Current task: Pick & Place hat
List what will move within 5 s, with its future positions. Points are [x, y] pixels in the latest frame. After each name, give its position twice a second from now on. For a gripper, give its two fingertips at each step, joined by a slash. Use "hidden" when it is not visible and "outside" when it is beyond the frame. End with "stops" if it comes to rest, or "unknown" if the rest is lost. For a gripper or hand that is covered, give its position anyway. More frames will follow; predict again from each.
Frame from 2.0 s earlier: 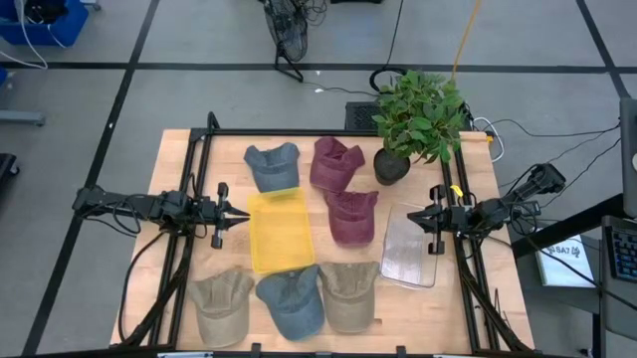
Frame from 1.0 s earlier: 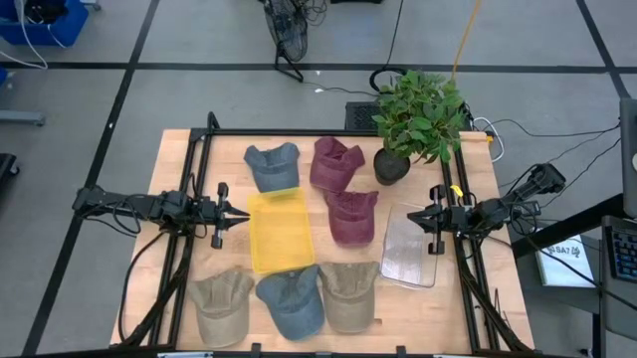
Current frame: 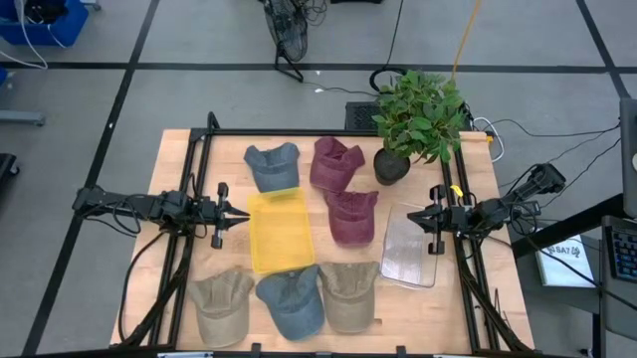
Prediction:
robot's left gripper: [252, 216]/[251, 219] [252, 216]/[251, 219] [252, 216]/[251, 219] [252, 216]/[251, 219] [252, 216]/[251, 219] [251, 216]/[251, 219] [249, 212]/[249, 215] [246, 209]/[246, 212] [249, 204]/[249, 207] [248, 193]/[249, 196] [252, 200]/[252, 203]
robot's right gripper: [406, 217]/[406, 217] [405, 217]/[405, 217] [405, 217]/[405, 217] [406, 217]/[406, 217] [405, 217]/[405, 217] [406, 217]/[406, 217] [406, 217]/[406, 217] [406, 217]/[406, 217] [405, 217]/[405, 217] [398, 216]/[400, 207] [355, 240]/[357, 228]

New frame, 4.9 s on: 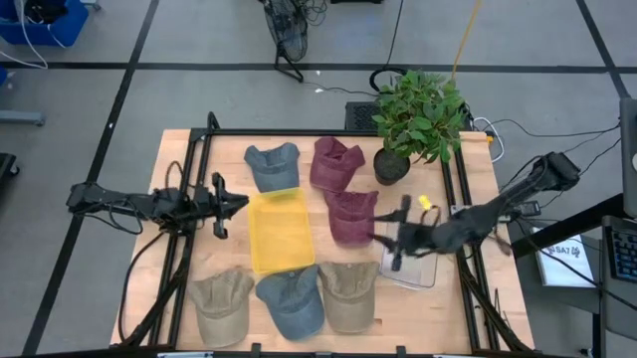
beige baseball cap: [349, 295] [349, 295] [349, 295] [349, 295] [349, 295] [348, 295] [346, 294] [353, 283] [372, 257] [387, 242] [396, 242]
robot's right gripper: [363, 234]/[365, 221] [340, 268]/[338, 256] [341, 291]/[336, 277] [349, 304]/[344, 288] [353, 298]/[349, 282] [354, 303]/[350, 287] [355, 299]/[352, 286] [348, 288]/[348, 287] [352, 271]/[352, 271] [408, 243]/[408, 243] [413, 251]/[413, 251]

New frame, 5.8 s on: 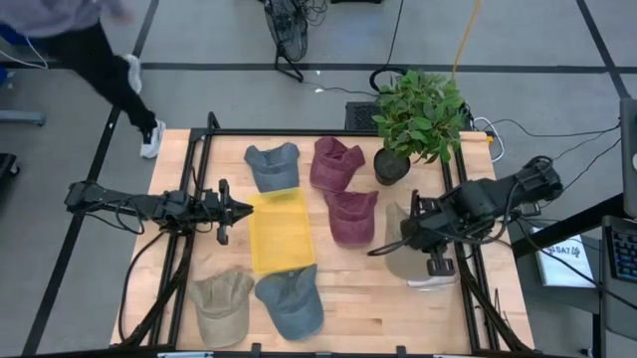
beige baseball cap: [410, 243] [417, 241] [424, 239] [431, 238] [422, 251] [401, 259] stops
clear plastic tray: [425, 249] [426, 249] [426, 249] [427, 249] [422, 251] [402, 259] stops
robot's left gripper: [255, 208]/[255, 211] [255, 208]/[255, 211] [255, 208]/[255, 211] [255, 208]/[255, 211] [255, 209]/[255, 212] [255, 209]/[255, 212] [255, 209]/[255, 212] [255, 209]/[255, 212] [255, 209]/[255, 212] [255, 209]/[255, 212] [253, 231]/[252, 234]
robot's right gripper: [419, 246]/[419, 246] [421, 230]/[421, 230] [433, 227]/[433, 227] [440, 240]/[440, 240] [423, 257]/[423, 257] [401, 268]/[401, 268] [405, 272]/[405, 271] [404, 273]/[402, 265] [410, 269]/[406, 257] [386, 250]/[386, 249] [368, 257]/[368, 257]

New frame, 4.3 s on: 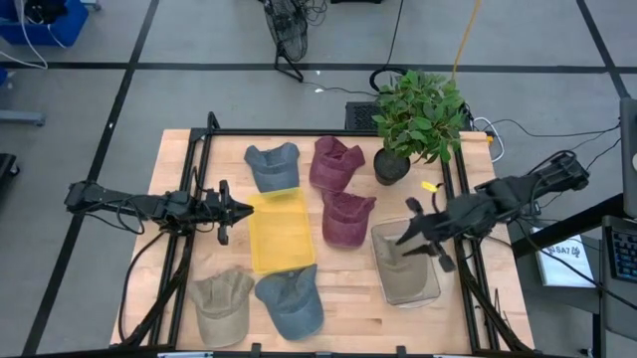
beige baseball cap: [222, 306] [222, 306] [222, 306] [222, 306] [222, 306] [222, 306] [222, 306] [222, 306] [225, 305] [253, 291] [281, 276]
robot's left gripper: [255, 209]/[255, 211] [255, 218]/[255, 222] [253, 234]/[252, 237] [251, 254]/[250, 257] [238, 295]/[239, 298] [223, 315]/[224, 319] [215, 308]/[221, 322] [213, 298]/[218, 317] [218, 306]/[220, 318] [213, 312]/[213, 313] [259, 291]/[259, 292]
robot's right gripper: [399, 253]/[395, 245] [374, 258]/[374, 258] [368, 257]/[368, 257] stops

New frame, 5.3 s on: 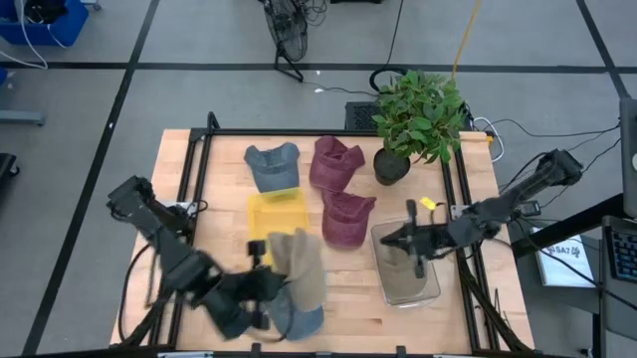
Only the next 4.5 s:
beige baseball cap: [298, 267] [371, 249] [397, 251] [405, 256] [406, 258] [407, 260] stops
robot's left gripper: [294, 275]/[294, 276] [356, 250]/[356, 251] [389, 252]/[389, 253] [395, 271]/[395, 271] [394, 272]/[394, 273] [396, 274]/[392, 288] [324, 254]/[322, 269] [259, 221]/[259, 221] [276, 216]/[276, 216] [274, 221]/[275, 222]
robot's right gripper: [380, 240]/[380, 240] [411, 219]/[411, 219] [425, 202]/[425, 202] [415, 211]/[415, 211] [410, 216]/[410, 216] [410, 217]/[410, 216] [407, 220]/[407, 220] [382, 232]/[382, 231] [360, 237]/[360, 237] [351, 251]/[351, 250]

